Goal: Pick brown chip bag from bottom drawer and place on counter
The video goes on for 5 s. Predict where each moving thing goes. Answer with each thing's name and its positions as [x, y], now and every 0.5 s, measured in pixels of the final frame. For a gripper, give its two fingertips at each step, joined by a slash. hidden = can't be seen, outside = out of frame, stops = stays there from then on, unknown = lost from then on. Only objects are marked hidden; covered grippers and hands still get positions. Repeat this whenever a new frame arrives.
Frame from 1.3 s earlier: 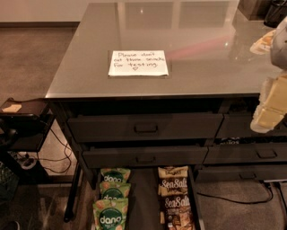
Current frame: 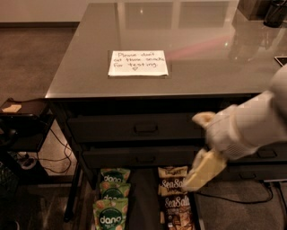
robot gripper: [194, 118]/[186, 187] [184, 131]/[174, 196] [182, 141]/[175, 205] [189, 150]/[191, 209] [193, 157]/[198, 212] [193, 163]/[200, 215] [191, 169]/[198, 217] [189, 175]/[196, 219] [188, 179]/[194, 221] [187, 182]/[191, 223] [186, 185]/[188, 225]

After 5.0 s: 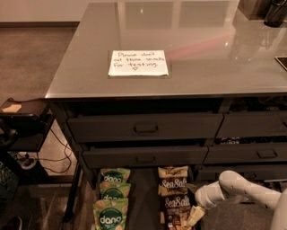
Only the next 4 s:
brown Sea Salt chip bag: [178, 211] [178, 211] [178, 211] [178, 211] [177, 212] [176, 213] [177, 213] [178, 210] [184, 206]
robot gripper: [186, 185]/[188, 225] [184, 185]/[186, 224] [182, 186]/[184, 224] [180, 189]/[183, 223] [178, 192]/[181, 217] [176, 196]/[179, 211] [177, 198]/[178, 207] [180, 196]/[180, 203] [185, 191]/[186, 196]

